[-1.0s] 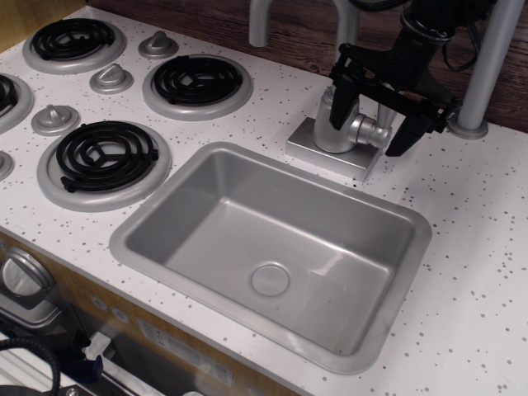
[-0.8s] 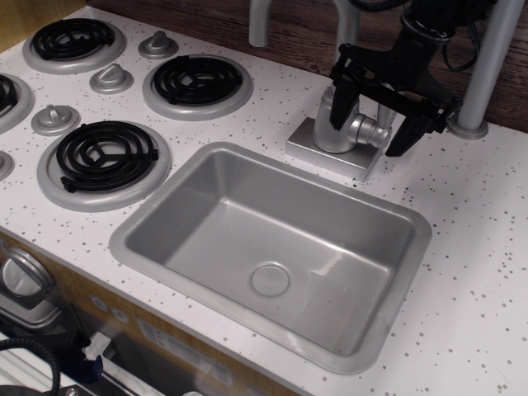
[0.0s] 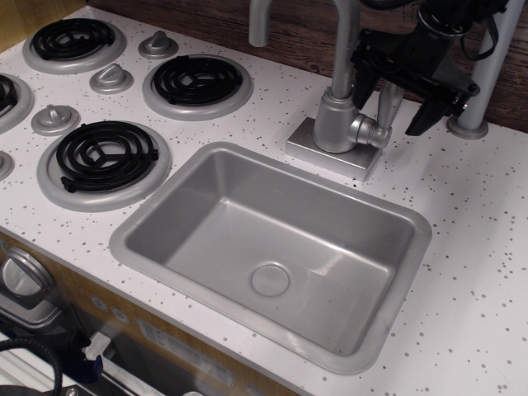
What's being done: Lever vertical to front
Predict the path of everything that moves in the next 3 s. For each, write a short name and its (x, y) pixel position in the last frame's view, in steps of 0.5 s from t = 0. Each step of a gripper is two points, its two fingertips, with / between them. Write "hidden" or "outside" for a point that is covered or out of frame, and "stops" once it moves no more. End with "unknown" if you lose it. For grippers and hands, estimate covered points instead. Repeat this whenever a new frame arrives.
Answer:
silver faucet lever: (386, 111) (386, 111) (386, 111) (385, 113) (376, 132) (373, 143) (370, 152)
black robot gripper: (357, 108)/(410, 134) (364, 94)/(415, 121) (365, 88)/(413, 114) (369, 101)/(402, 116) (352, 139)/(383, 151) (349, 157)/(379, 167) (346, 170)/(376, 180)

